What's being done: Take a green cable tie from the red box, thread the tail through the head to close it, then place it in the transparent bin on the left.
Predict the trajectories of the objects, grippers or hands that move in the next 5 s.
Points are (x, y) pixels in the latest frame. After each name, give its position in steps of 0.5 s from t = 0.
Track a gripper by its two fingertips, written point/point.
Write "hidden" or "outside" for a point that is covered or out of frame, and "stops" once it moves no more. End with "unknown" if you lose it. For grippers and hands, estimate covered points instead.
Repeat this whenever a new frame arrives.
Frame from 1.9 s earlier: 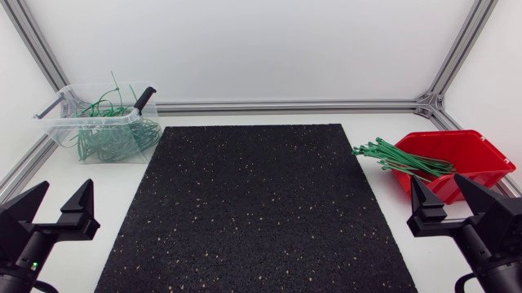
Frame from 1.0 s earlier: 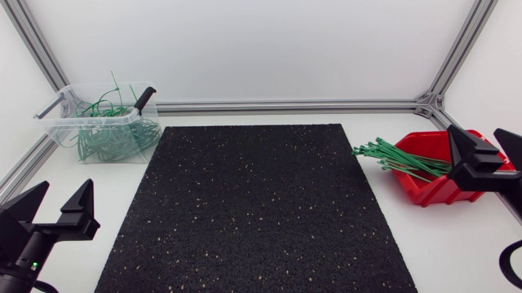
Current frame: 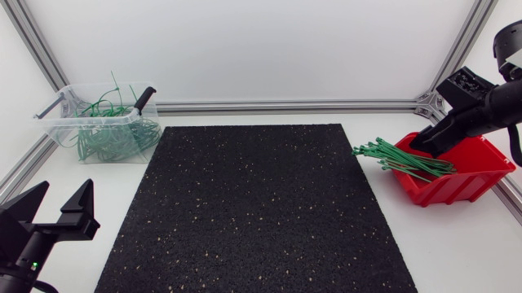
robot's right gripper: (406, 148)/(436, 129) (403, 174)/(414, 145) (396, 188)/(398, 164) (390, 184)/(391, 168) (390, 182)/(390, 175) (392, 174)/(393, 168) (390, 171)/(390, 164) (386, 172)/(387, 168) (387, 171)/(387, 170) (397, 163)/(397, 162) (396, 180)/(396, 179)

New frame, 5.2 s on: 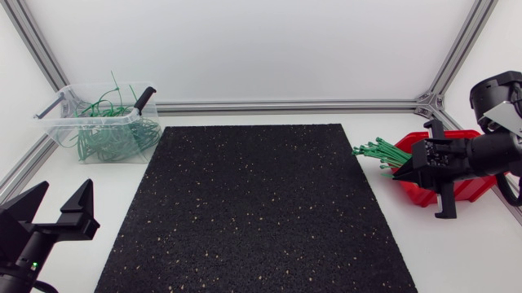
green cable tie: (419, 176) (409, 163) (417, 131) (410, 133) (379, 162) (351, 152) (299, 161) (250, 183) (201, 179) (242, 210) (260, 241)
robot's right gripper: (392, 180)/(392, 180) (380, 152)/(380, 151) (392, 96)/(393, 95) (385, 93)/(385, 92) (354, 118)/(355, 117) (330, 109)/(331, 108) (284, 114)/(284, 113) (246, 133)/(247, 133) (218, 120)/(219, 120) (273, 169)/(275, 170) (296, 193)/(306, 201)

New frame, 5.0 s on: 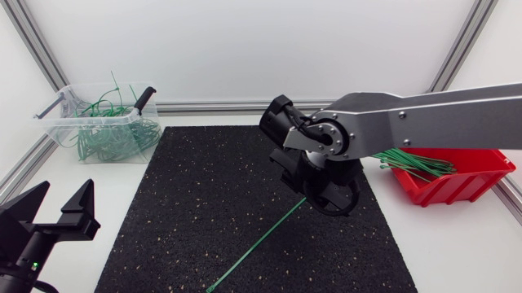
green cable tie: (260, 241) (260, 241) (260, 241) (260, 241) (260, 241) (260, 241) (260, 241) (264, 244) (270, 249) (277, 255) (276, 248)
robot's right gripper: (296, 193)/(306, 201) (304, 190)/(321, 203) (292, 198)/(318, 200) (275, 216)/(297, 198) (258, 253)/(266, 216) (239, 278)/(239, 241) outside/(223, 267) (234, 279)/(230, 259) (235, 277)/(233, 269) (236, 271)/(235, 270) (240, 266)/(240, 265)

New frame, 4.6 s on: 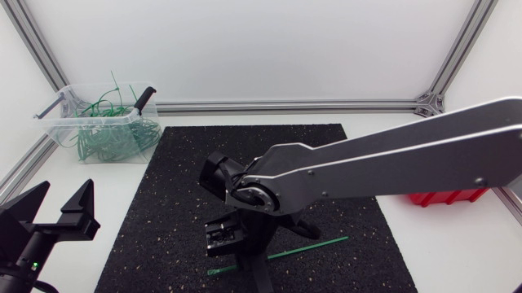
green cable tie: (278, 256) (276, 246) (274, 236) (273, 227) (272, 219) (266, 212) (259, 208) (259, 212) stops
robot's left gripper: (51, 183)/(97, 181) (50, 181)/(96, 181) (41, 159)/(86, 162) (80, 128)/(116, 139) (137, 132)/(162, 160) (170, 156)/(183, 192) (183, 155)/(191, 196) (209, 169)/(212, 211) (218, 168)/(220, 205) (221, 176)/(220, 200) (220, 184)/(220, 188)
robot's right gripper: (238, 269)/(237, 268) (241, 261)/(240, 260) (237, 237)/(237, 237) (236, 219)/(236, 218) (234, 201)/(234, 201) (233, 191)/(233, 191) (224, 190)/(224, 190) (224, 193)/(224, 192) stops

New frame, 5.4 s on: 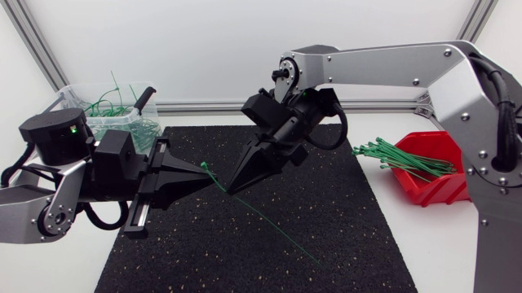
green cable tie: (259, 214) (262, 215) (262, 214) (263, 213) (261, 209) (251, 194) (242, 186) (247, 195) (256, 209) (259, 192) (256, 180)
robot's left gripper: (219, 180)/(218, 182) (215, 168)/(214, 188) (216, 170)/(215, 193) (219, 178)/(218, 190) (220, 182)/(220, 184) (219, 177)/(219, 177) (205, 162)/(205, 162) (211, 158)/(211, 158) (224, 173)/(224, 173) (229, 158)/(229, 158) (228, 154)/(228, 154)
robot's right gripper: (226, 196)/(226, 196) (227, 196)/(227, 196) (228, 195)/(227, 195) (229, 193)/(229, 193) (229, 193)/(229, 193) (233, 198)/(227, 191) (244, 200)/(245, 177) (248, 199)/(250, 173) (246, 199)/(249, 173) (231, 174)/(235, 155) (232, 164)/(233, 162)

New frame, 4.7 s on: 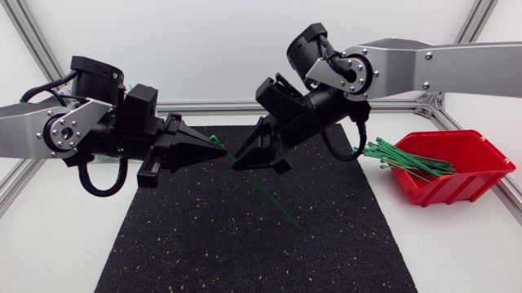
green cable tie: (259, 184) (254, 177) (250, 171) (254, 167) (257, 167) stops
robot's left gripper: (227, 156)/(227, 156) (229, 153)/(229, 153) (229, 143)/(228, 154) (245, 121)/(245, 134) (247, 131)/(247, 141) (247, 128)/(248, 135) (248, 128)/(248, 133) (251, 127)/(252, 129) (255, 127)/(255, 129) (255, 125)/(255, 126) (255, 123)/(255, 124)
robot's right gripper: (230, 171)/(233, 158) (233, 164)/(233, 163) (234, 161)/(234, 161) (244, 157)/(244, 157) (245, 149)/(245, 149) (250, 145)/(250, 145) (250, 148)/(250, 148) (246, 150)/(246, 150) (251, 145)/(251, 145) stops

